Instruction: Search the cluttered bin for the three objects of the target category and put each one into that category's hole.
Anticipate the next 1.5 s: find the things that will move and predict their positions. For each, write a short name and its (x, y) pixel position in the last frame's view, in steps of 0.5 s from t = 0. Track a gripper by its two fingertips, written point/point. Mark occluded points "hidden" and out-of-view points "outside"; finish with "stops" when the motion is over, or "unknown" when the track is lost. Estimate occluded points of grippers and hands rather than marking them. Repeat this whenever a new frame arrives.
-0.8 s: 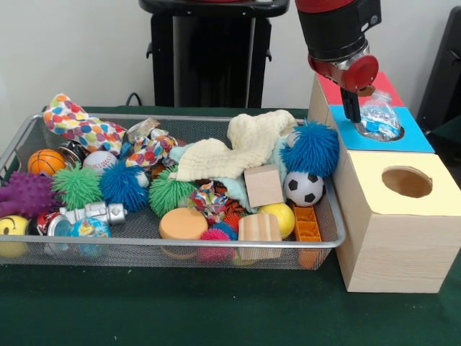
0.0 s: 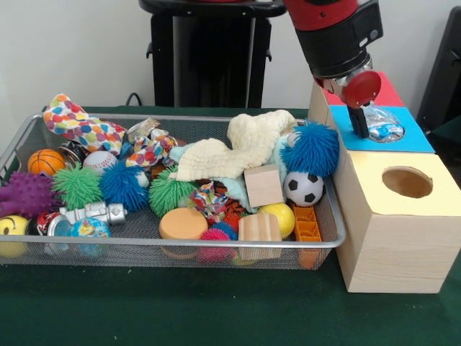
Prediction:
gripper: (360, 130)/(360, 130) (379, 138)/(361, 129) (377, 134)/(358, 125) (369, 122)/(351, 113)

